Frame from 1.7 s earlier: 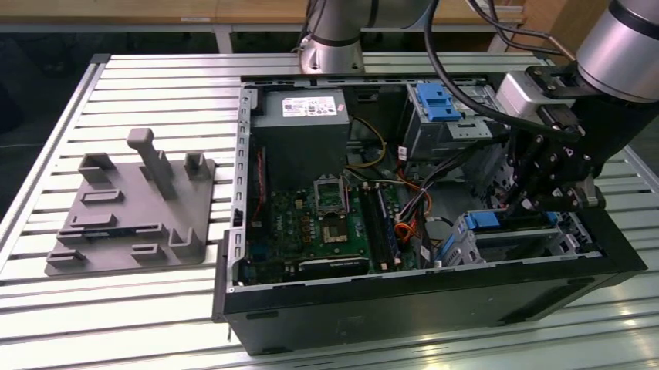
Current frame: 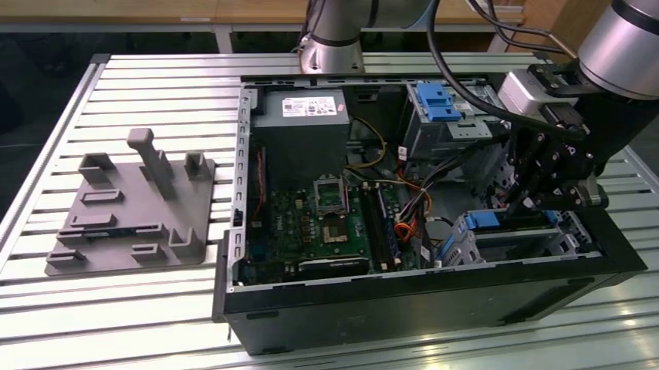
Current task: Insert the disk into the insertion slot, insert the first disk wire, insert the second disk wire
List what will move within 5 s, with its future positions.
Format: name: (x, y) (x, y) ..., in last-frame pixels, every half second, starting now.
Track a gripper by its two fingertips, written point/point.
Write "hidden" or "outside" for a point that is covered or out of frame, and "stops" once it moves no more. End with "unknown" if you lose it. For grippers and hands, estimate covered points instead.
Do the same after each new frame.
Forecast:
blue SATA disk wire: (507, 213) (507, 213) (507, 213) (507, 214) (507, 214) (507, 215) (509, 213) (512, 210) (514, 209) stops
gripper: (510, 206)/(514, 212) (510, 206)/(514, 213) (509, 207)/(513, 214) (509, 208)/(513, 214) (509, 208)/(513, 215) (508, 209)/(512, 216) (508, 210)/(513, 217) (507, 201)/(519, 221) (513, 190)/(526, 211) (522, 178)/(536, 198) (523, 176)/(537, 196)

